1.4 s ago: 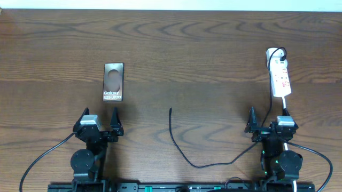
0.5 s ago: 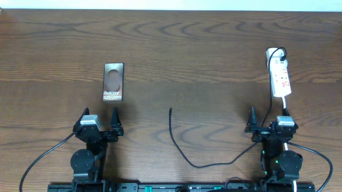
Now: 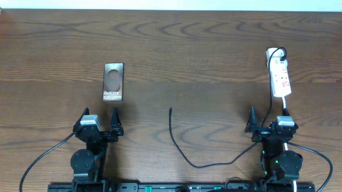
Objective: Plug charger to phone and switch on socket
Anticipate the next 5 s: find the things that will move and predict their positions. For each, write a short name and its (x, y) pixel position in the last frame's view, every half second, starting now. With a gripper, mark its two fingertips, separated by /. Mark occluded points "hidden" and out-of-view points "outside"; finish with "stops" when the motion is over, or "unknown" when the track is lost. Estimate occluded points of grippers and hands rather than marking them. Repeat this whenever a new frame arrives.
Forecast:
robot's left gripper: (91, 109)/(116, 109) (91, 109)/(116, 109) (91, 109)/(116, 109) (91, 109)/(116, 109) (85, 104)/(112, 102) (77, 50)/(106, 49) (98, 56)/(110, 56) (92, 61)/(119, 60) (99, 72)/(124, 71) (101, 77)/(125, 76) (102, 79)/(126, 78)

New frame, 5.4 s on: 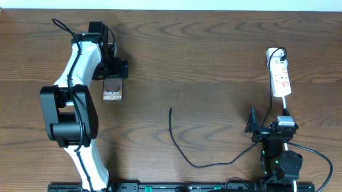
robot's left gripper: (101, 77)/(125, 77) (100, 77)/(124, 77) (101, 80)/(124, 80) (103, 83)/(126, 82) (103, 83)/(126, 82) (104, 83)/(126, 82) stops

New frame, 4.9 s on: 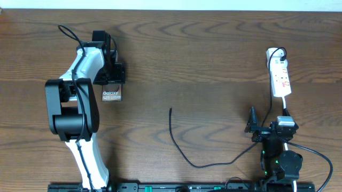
Galaxy smartphone: (112, 82) (112, 82) (110, 75) (108, 67) (118, 62) (131, 58) (132, 54) (133, 54) (133, 54) (131, 58) (127, 67)
robot's left gripper: (106, 83)/(122, 82) (106, 83)/(123, 82) (106, 83)/(122, 82) (104, 73)/(121, 73) (109, 67)/(126, 62) (131, 62)/(137, 46) (133, 61)/(132, 40) (133, 61)/(132, 40) (133, 61)/(132, 40) (131, 62)/(131, 41) (125, 76)/(130, 57)
robot's right gripper: (253, 108)/(283, 109) (253, 108)/(283, 109) (253, 108)/(283, 109) (253, 108)/(283, 109) (253, 108)/(283, 109) (253, 108)/(283, 109) (253, 108)/(283, 109) (253, 108)/(283, 109) (253, 108)/(283, 109) (253, 106)/(281, 109) (251, 103)/(278, 103)

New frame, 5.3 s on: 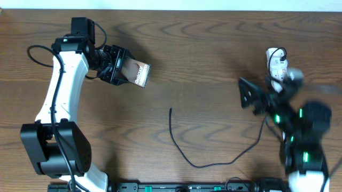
Galaxy smartphone: (130, 70) (135, 72) (139, 75) (141, 75) (145, 77) (150, 79) stops
robot's left gripper: (128, 78)/(134, 59) (131, 81)/(137, 63) (134, 83)/(139, 65) (135, 83)/(139, 64) (140, 84)/(145, 65) (144, 85)/(150, 67) (144, 87)/(150, 68) stops
robot's right gripper: (238, 77)/(261, 74) (199, 61)/(203, 59) (163, 73)/(168, 76) (161, 71)/(164, 77) (152, 78)/(156, 82) (152, 82)/(156, 83) (152, 81)/(156, 82) (152, 81)/(156, 82) (150, 82)/(152, 83) stops

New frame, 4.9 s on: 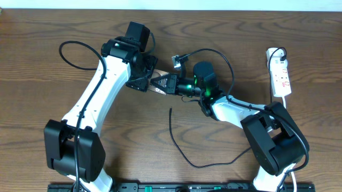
Galaxy smartphone: (151, 80) (151, 80) (153, 78) (164, 71) (167, 56) (164, 52) (151, 55) stops
robot's left gripper: (146, 86)/(152, 68) (145, 89)/(153, 67) (144, 89)/(154, 67) (136, 74)/(149, 54) (133, 58)/(143, 39) (141, 58)/(144, 39) (142, 54)/(143, 33) (142, 53)/(143, 34) (144, 48)/(146, 40) (145, 47)/(146, 43) (146, 47)/(147, 44)
robot's right gripper: (152, 82)/(152, 82) (152, 82)/(152, 82) (154, 81)/(154, 82) (169, 73)/(169, 73) (173, 62)/(173, 62) (167, 54)/(167, 54) (156, 59)/(155, 59) (152, 61)/(152, 61) stops

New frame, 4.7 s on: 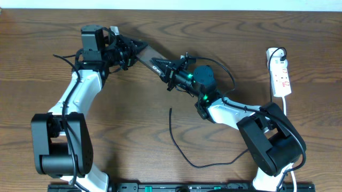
Galaxy smartphone: (150, 58) (150, 58) (151, 58) (152, 58) (131, 58) (95, 57) (89, 63) stops
robot's left gripper: (146, 47)/(147, 43) (147, 46)/(147, 45) (147, 46)/(147, 45) (148, 46)/(148, 45) (132, 43)/(132, 43) (86, 45)/(85, 44) stops
robot's right gripper: (152, 61)/(152, 62) (152, 61)/(152, 61) (152, 61)/(152, 61) (153, 53)/(150, 70) (156, 50)/(152, 71) (163, 49)/(164, 65) (154, 60)/(170, 74) (160, 88)/(184, 93) (160, 106)/(185, 110) (161, 114)/(182, 117) (162, 111)/(182, 114)

